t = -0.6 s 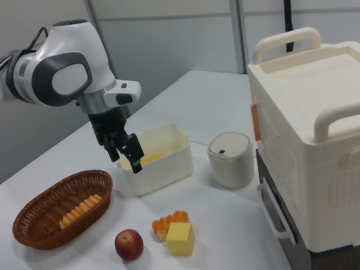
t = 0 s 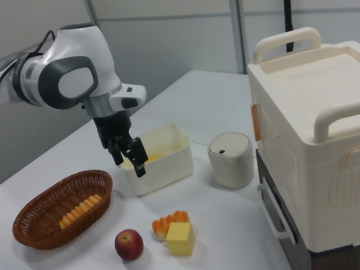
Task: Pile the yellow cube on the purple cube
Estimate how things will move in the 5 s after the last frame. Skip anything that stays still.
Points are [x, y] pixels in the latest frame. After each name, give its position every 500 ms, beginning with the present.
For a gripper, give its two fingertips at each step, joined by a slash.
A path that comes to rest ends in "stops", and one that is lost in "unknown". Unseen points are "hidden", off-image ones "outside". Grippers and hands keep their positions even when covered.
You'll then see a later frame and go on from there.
yellow cube: [181, 238] [181, 238] [181, 238] [181, 238] [181, 238] [183, 238] [189, 237] [211, 256] [224, 269] hidden hidden
gripper: [141, 175]/[121, 165] [152, 177]/[127, 169] [158, 185]/[127, 184] [172, 213]/[141, 213] [191, 237]/[162, 236] [197, 241]/[174, 236] [200, 240]/[184, 235] [220, 249]/[202, 241] outside outside outside

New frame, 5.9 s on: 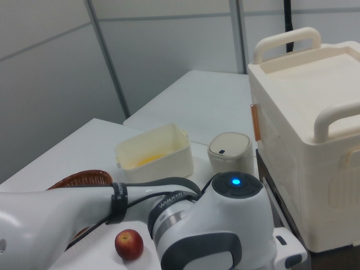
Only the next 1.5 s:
gripper: outside outside [205, 213]/[177, 199] [147, 185]/[128, 172]

